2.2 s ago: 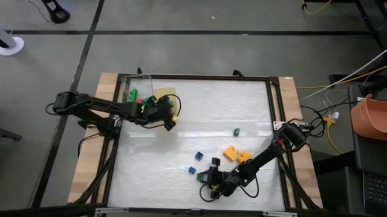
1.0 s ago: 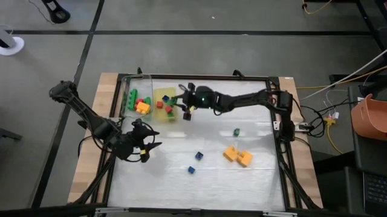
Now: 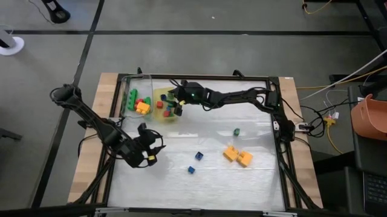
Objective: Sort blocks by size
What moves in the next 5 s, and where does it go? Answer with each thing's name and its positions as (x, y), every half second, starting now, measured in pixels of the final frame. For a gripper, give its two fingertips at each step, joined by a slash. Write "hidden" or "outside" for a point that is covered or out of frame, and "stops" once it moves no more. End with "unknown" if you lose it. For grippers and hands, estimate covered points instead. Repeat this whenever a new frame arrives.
small blue block: (192, 170) (192, 170) (192, 170) (192, 170) (192, 170) (192, 170) (191, 169) (182, 135) (171, 105) hidden hidden
robot's left gripper: (163, 137)/(166, 145) (173, 146)/(175, 154) (185, 155)/(186, 164) (192, 165)/(191, 173) (194, 166)/(192, 174) (192, 167)/(191, 173) (193, 168)/(193, 171) (182, 130)/(183, 133) (166, 100)/(168, 103) (164, 97)/(168, 102) (167, 104)/(170, 110)
robot's right gripper: (166, 100)/(168, 92) (180, 99)/(181, 89) (201, 110)/(202, 100) (211, 138)/(209, 128) (216, 155)/(212, 145) (217, 161)/(213, 150) (215, 162)/(212, 151) (206, 161)/(207, 150) (204, 162)/(204, 152) (202, 161)/(203, 152) (196, 160)/(199, 151)

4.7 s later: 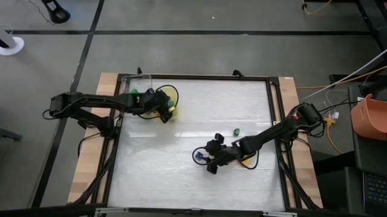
small blue block: (199, 156) (199, 156) (199, 156) (198, 155) (192, 152) (176, 115) (165, 106) (166, 110) stops
robot's left gripper: (166, 101)/(170, 107) (167, 105)/(170, 110) (167, 105)/(170, 110) (167, 105)/(170, 110) (164, 105)/(168, 111) (161, 121)/(164, 128) (161, 130)/(164, 136) (162, 137)/(165, 144) (171, 147)/(173, 154) (179, 146)/(180, 153) (179, 145)/(181, 153)
robot's right gripper: (201, 158)/(203, 149) (195, 158)/(199, 149) (196, 158)/(200, 150) (197, 158)/(201, 151) (190, 154)/(192, 149) (174, 119)/(176, 114) (162, 107)/(165, 101) (164, 108)/(168, 100) (195, 113)/(197, 104) (225, 129)/(225, 118) (240, 140)/(241, 130)

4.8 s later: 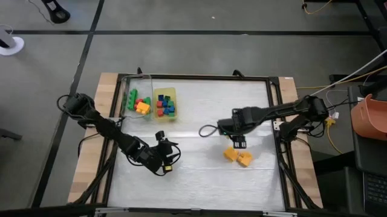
small green block: hidden hidden hidden hidden hidden hidden hidden hidden (185, 119) (163, 105) (162, 102)
robot's left gripper: (179, 145)/(180, 153) (179, 145)/(181, 153) (179, 145)/(181, 153) (179, 145)/(181, 153) (179, 146)/(181, 153) (179, 146)/(181, 153) (179, 146)/(181, 153) (178, 143)/(180, 151) (165, 135)/(168, 143) stops
robot's right gripper: (235, 136)/(235, 126) (239, 140)/(240, 130) (237, 136)/(238, 127) (235, 134)/(237, 125) (235, 135)/(237, 126) (235, 136)/(237, 128) (233, 135)/(234, 130) (209, 134)/(209, 129) (183, 121)/(184, 116) (159, 104)/(160, 99) (158, 102)/(160, 96)

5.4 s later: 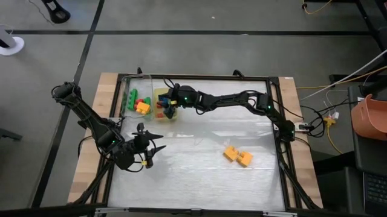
large orange block: (230, 153) (230, 153) (230, 153) (230, 153) (230, 152) (230, 152) (231, 150) (232, 148) (232, 145) (229, 145) (214, 148)
robot's left gripper: (164, 137)/(166, 145) (164, 138)/(166, 146) (184, 147)/(185, 155) (193, 149)/(194, 157) (193, 149)/(194, 157) (193, 149)/(194, 157) (193, 149)/(193, 157) (192, 149)/(193, 157) stops
robot's right gripper: (157, 102)/(160, 95) (173, 106)/(175, 98) (204, 116)/(205, 108) (222, 147)/(226, 138) (228, 164)/(233, 157) (228, 164)/(233, 157) (230, 158)/(235, 151) (231, 155)/(235, 148) (232, 151)/(236, 145) (233, 147)/(234, 146) (221, 148)/(221, 148)

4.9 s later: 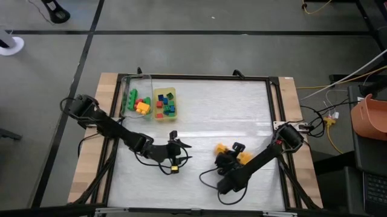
large orange block: (221, 150) (187, 139) (157, 126) (146, 107) (143, 104) (143, 108) (140, 109) stops
large orange block: (143, 108) (143, 108) (143, 108) (143, 108) (142, 108) (141, 110) (135, 112) (131, 112) stops
robot's left gripper: (191, 149)/(192, 157) (171, 136)/(173, 144) (157, 128)/(159, 136) (156, 125)/(158, 133) (156, 125)/(158, 133) (156, 126)/(158, 133) (161, 131)/(164, 139) (168, 133)/(172, 140) (174, 138)/(178, 145) stops
robot's right gripper: (226, 149)/(226, 148) (194, 147)/(194, 147) (160, 119)/(160, 119) (149, 99)/(149, 99) (146, 101)/(147, 98) (150, 103)/(153, 98) (185, 114)/(185, 108) (220, 144)/(219, 137) (242, 166)/(242, 160) (252, 171)/(252, 165) (248, 167)/(248, 162)

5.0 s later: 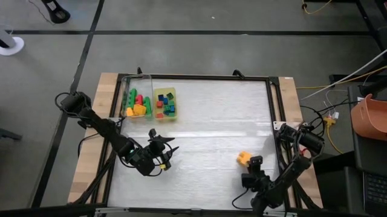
large orange block: (244, 159) (242, 156) (224, 157) (205, 157) (190, 150) (190, 149) (190, 149) (189, 149) (189, 148) (189, 145) (190, 141)
robot's left gripper: (175, 139)/(179, 146) (175, 139)/(179, 146) (175, 139)/(179, 146) (176, 140)/(180, 147) (183, 144)/(186, 151) (187, 150)/(189, 157) (194, 154)/(195, 162) (190, 150)/(191, 158) (186, 148)/(187, 155) (186, 140)/(187, 147) (186, 137)/(187, 142)
robot's right gripper: (248, 167)/(248, 162) (245, 164)/(245, 159) (232, 169)/(233, 163) (205, 167)/(205, 161) (188, 158)/(188, 152) (193, 157)/(192, 151) (197, 147)/(197, 141) (197, 140)/(197, 135) (196, 141)/(196, 136) (197, 150)/(196, 144) (197, 150)/(196, 144)

